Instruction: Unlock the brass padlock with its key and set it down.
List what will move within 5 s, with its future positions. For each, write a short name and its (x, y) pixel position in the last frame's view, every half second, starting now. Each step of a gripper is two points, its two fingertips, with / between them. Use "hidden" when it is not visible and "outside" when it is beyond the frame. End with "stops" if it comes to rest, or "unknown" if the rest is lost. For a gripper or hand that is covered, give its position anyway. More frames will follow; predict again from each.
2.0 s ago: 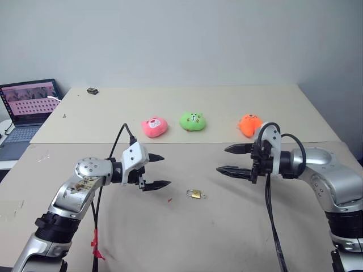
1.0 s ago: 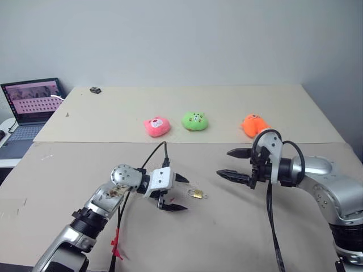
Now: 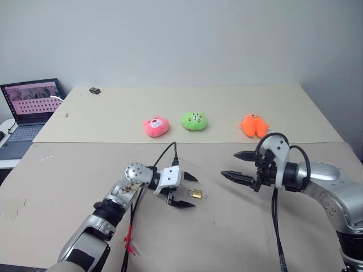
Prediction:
brass padlock: (195, 194) (195, 194) (192, 192) (179, 179) (183, 175) (186, 171) (188, 170) (189, 171) (193, 167) (196, 164) (197, 160)
small silver key: (204, 196) (204, 196) (200, 194) (188, 181) (192, 176) (195, 171) (198, 170) (199, 171) (202, 168) (206, 166) (207, 162)
left gripper: (198, 181)/(196, 206) (197, 189)/(196, 202) (193, 188)/(192, 195) (181, 175)/(180, 183) (184, 172)/(183, 178) (187, 168)/(185, 174) (189, 168)/(188, 173) (191, 169)/(189, 175) (194, 165)/(192, 171) (197, 161)/(195, 168) (198, 157)/(197, 164)
right gripper: (233, 155)/(221, 172) (235, 155)/(222, 172) (233, 156)/(221, 174) (222, 160)/(212, 180) (213, 158)/(207, 177) (204, 155)/(201, 174) (200, 160)/(199, 171) (200, 167)/(199, 172) (202, 165)/(200, 171) (204, 164)/(202, 170) (204, 160)/(201, 171)

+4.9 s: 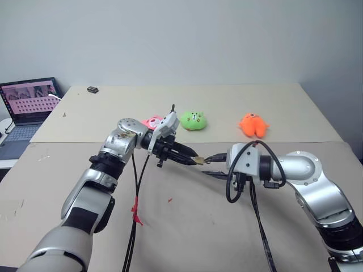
brass padlock: (197, 160) (197, 161) (198, 163) (199, 164) (201, 165) (201, 165) (201, 164) (200, 163) (198, 155) (198, 152) (198, 152)
small silver key: (207, 162) (207, 163) (208, 164) (209, 165) (212, 167) (212, 166) (213, 165) (212, 163) (212, 155) (211, 153) (211, 152)
left gripper: (199, 156)/(197, 164) (198, 159)/(197, 164) (198, 161)/(196, 165) (198, 162)/(197, 166) (201, 163)/(200, 167) (201, 162)/(200, 167) (201, 162)/(200, 166) (195, 148)/(191, 157) (188, 144)/(188, 160) (191, 144)/(192, 152) (196, 146)/(196, 149)
right gripper: (204, 160)/(201, 172) (203, 156)/(201, 170) (203, 152)/(201, 167) (202, 151)/(200, 167) (202, 153)/(200, 170) (202, 159)/(200, 169) (202, 160)/(200, 168) (201, 159)/(200, 166) (201, 151)/(200, 158) (201, 149)/(199, 156) (200, 148)/(199, 155)

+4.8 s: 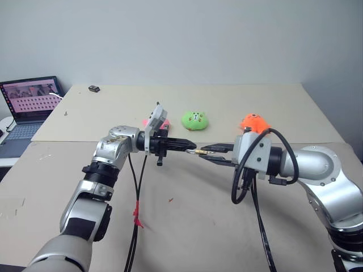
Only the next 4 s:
brass padlock: (198, 152) (197, 151) (197, 149) (196, 145) (197, 151) (192, 171) (194, 170) stops
small silver key: (211, 152) (210, 152) (209, 150) (208, 146) (209, 152) (203, 171) (204, 170) stops
left gripper: (196, 146)/(197, 148) (196, 147)/(195, 151) (193, 149)/(193, 153) (189, 150)/(189, 153) (174, 146)/(175, 158) (162, 131)/(164, 159) (164, 137)/(167, 163) (166, 143)/(170, 168) (166, 147)/(172, 171)
right gripper: (201, 148)/(199, 155) (200, 148)/(198, 155) (200, 146)/(197, 153) (199, 143)/(198, 149) (199, 149)/(198, 155) (194, 168)/(193, 175) (218, 170)/(215, 180) (243, 171)/(237, 186) (252, 169)/(244, 185)

